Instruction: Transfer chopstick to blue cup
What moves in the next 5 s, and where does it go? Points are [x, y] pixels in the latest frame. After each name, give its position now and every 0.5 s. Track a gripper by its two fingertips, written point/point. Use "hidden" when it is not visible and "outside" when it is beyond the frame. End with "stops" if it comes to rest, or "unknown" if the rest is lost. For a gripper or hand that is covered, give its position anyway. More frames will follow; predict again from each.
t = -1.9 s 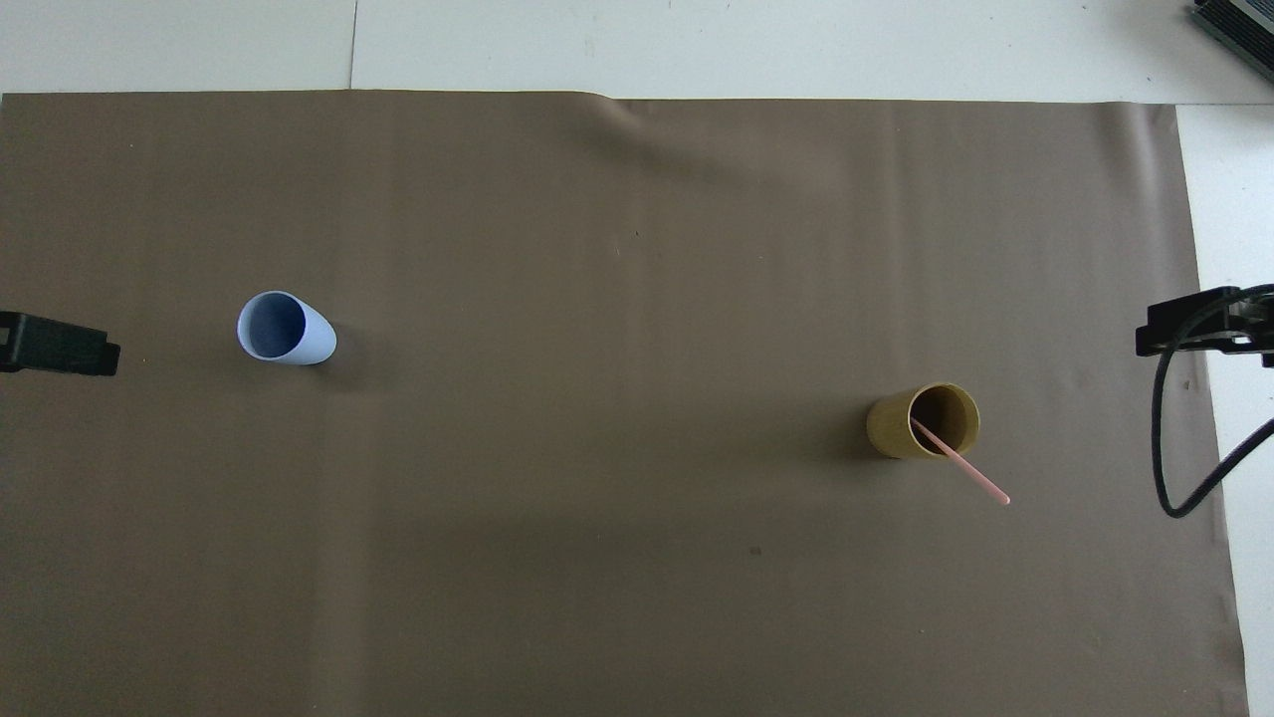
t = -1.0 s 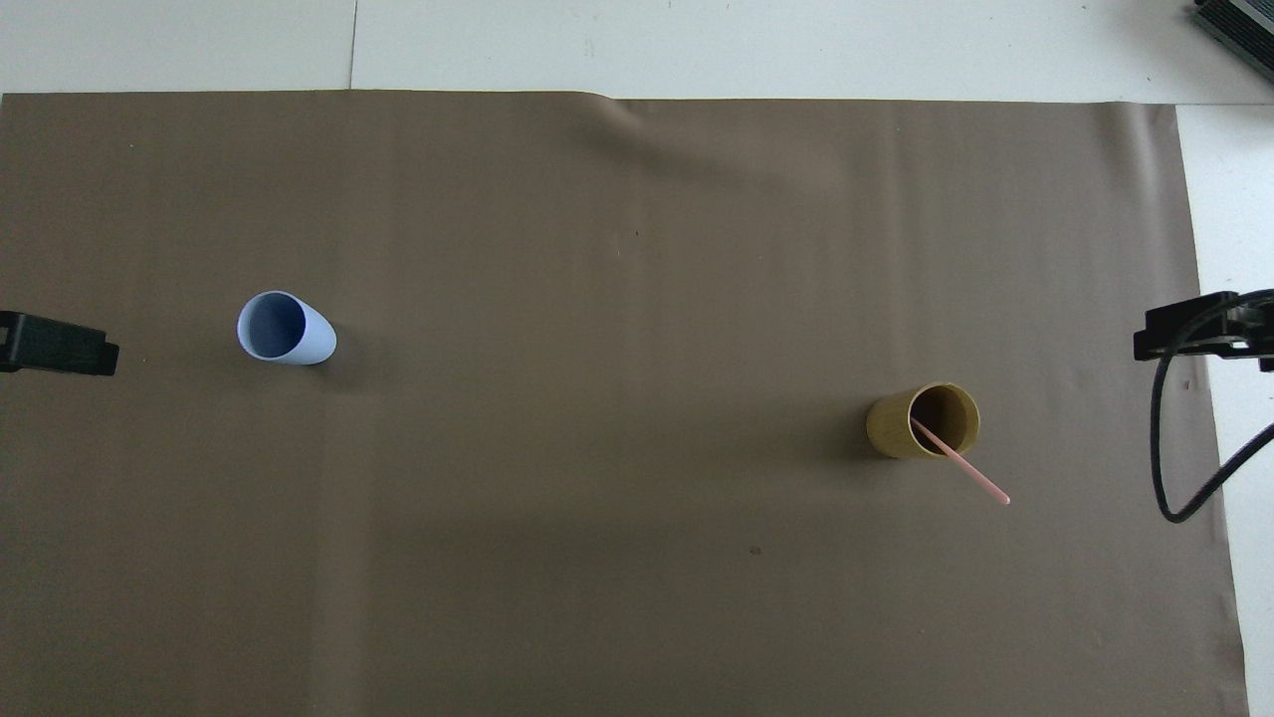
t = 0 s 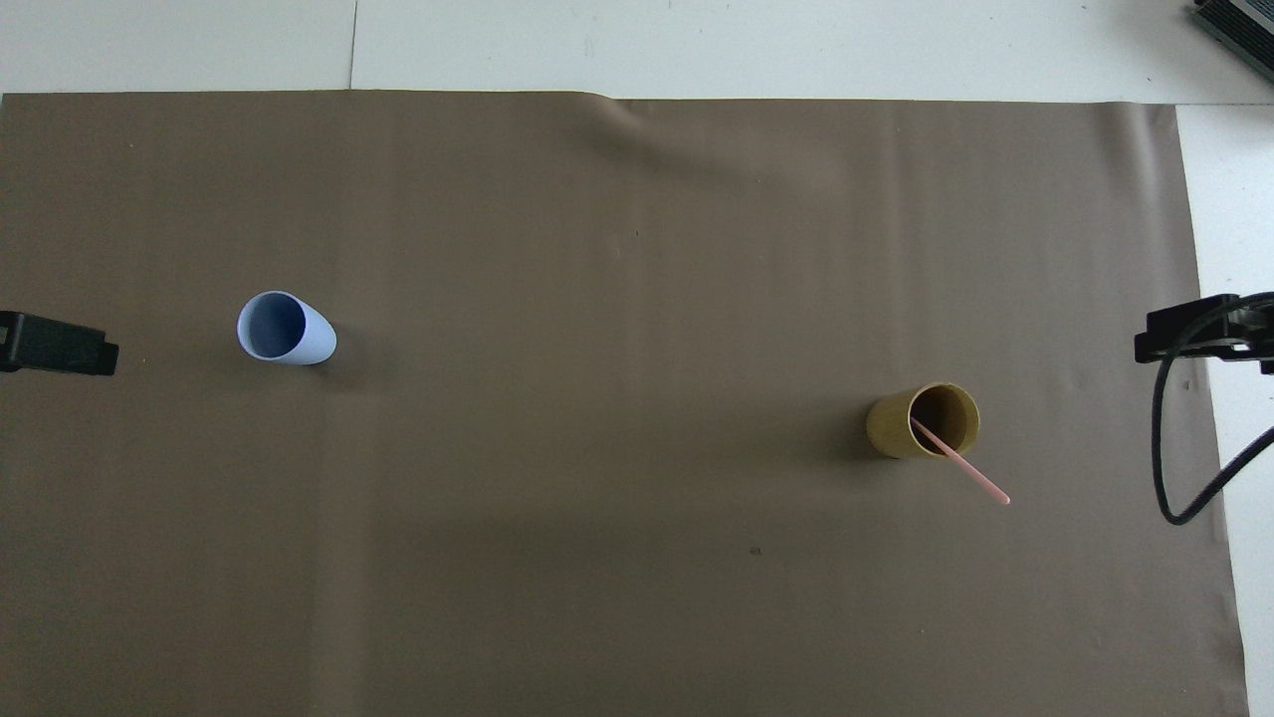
blue cup: [285, 329] [285, 329] [285, 329] [285, 329] [285, 329] [285, 329] [285, 329] [286, 329] [296, 331] [363, 347] [514, 375]
robot's left gripper: [99, 356]/outside [99, 355]/outside [106, 349]/outside [140, 302]/[25, 296] [172, 279]/[75, 279] [229, 312]/[150, 313] [253, 329]/[194, 330] [270, 330]/[226, 332] [258, 333]/[254, 333] [332, 343]/[328, 343] [505, 392]/[501, 393]
robot's right gripper: [1263, 358]/[1145, 348] [1265, 358]/[1146, 348] [1265, 358]/[1146, 348] [1265, 359]/[1146, 348] [1265, 359]/[1146, 348] [1265, 359]/[1146, 348] [1264, 359]/[1146, 349] [1264, 360]/[1146, 350] [1264, 360]/[1146, 350] [1262, 367]/[1144, 357] [1205, 421]/[1099, 425]

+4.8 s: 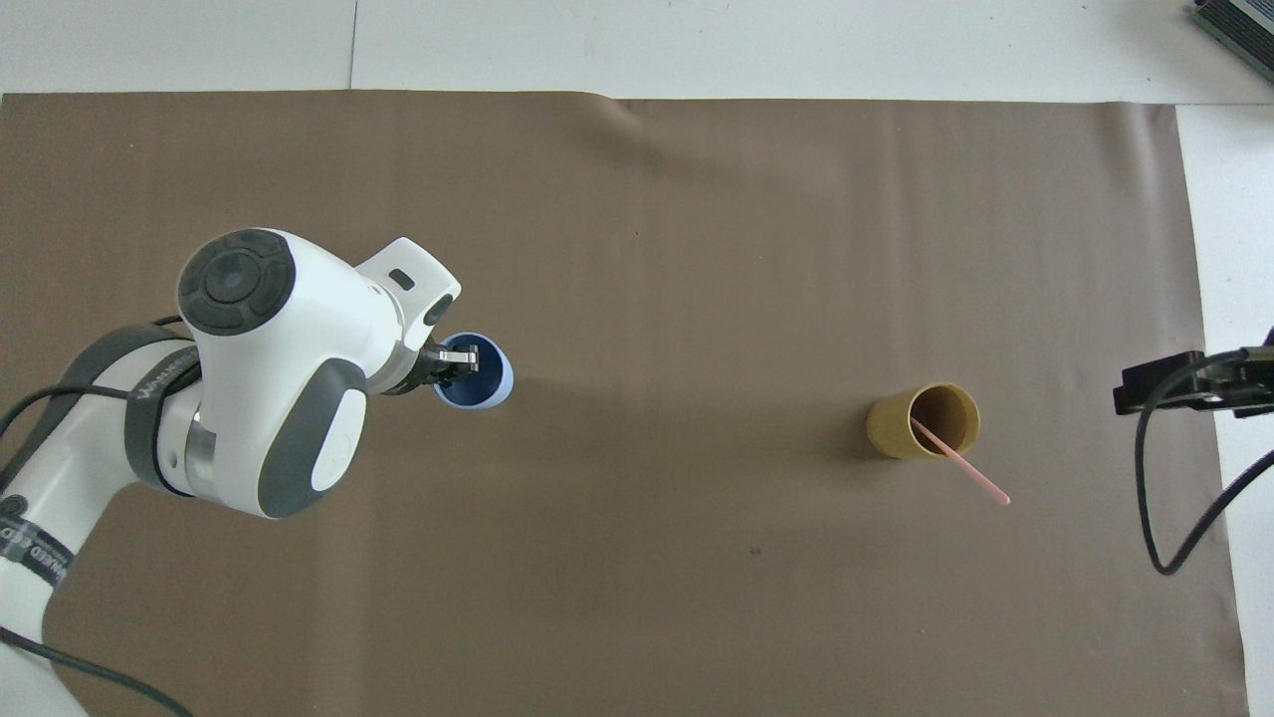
blue cup: [474, 370] [585, 384] [641, 402] [651, 412] stops
pink chopstick: [953, 454] [953, 454] [953, 454] [953, 454] [953, 454] [981, 449] [1056, 484] [1032, 476] [874, 466] [722, 461] [651, 461]
robot's left gripper: [445, 374]/[441, 374] [584, 401]/[580, 402] [606, 403]/[602, 404] [632, 407]/[606, 411] [598, 365]/[515, 382] [328, 323]/[223, 320] [109, 335]/outside [124, 350]/outside stops
robot's right gripper: [1233, 405]/[1122, 403] [1123, 441]/[1026, 456] [1034, 458]/[950, 478] [1006, 484]/[953, 498] [981, 492]/[974, 494] [1012, 492]/[1004, 494] [1108, 535]/[1099, 537] [1097, 534]/[1088, 536] [906, 517]/[896, 517] [724, 513]/[714, 513] [653, 513]/[644, 512]

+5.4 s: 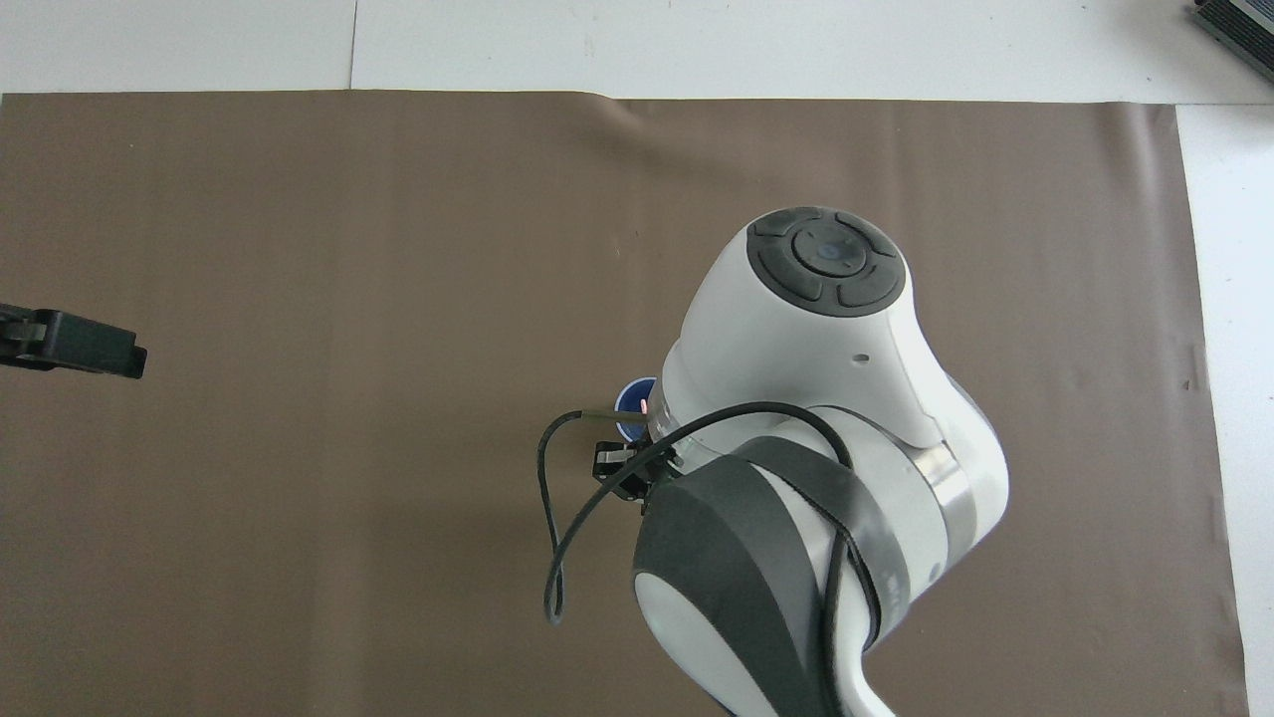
robot's right gripper: [657, 507]/[649, 506] [664, 494]/[656, 493] [662, 485]/[654, 483] [679, 488]/[632, 478] [741, 453]/[649, 438] [858, 366]/[759, 364] [1007, 319]/[898, 311] [1130, 322]/[1014, 309] outside/[1165, 334] [1266, 378]/[1147, 361] [1257, 387]/[1139, 374]

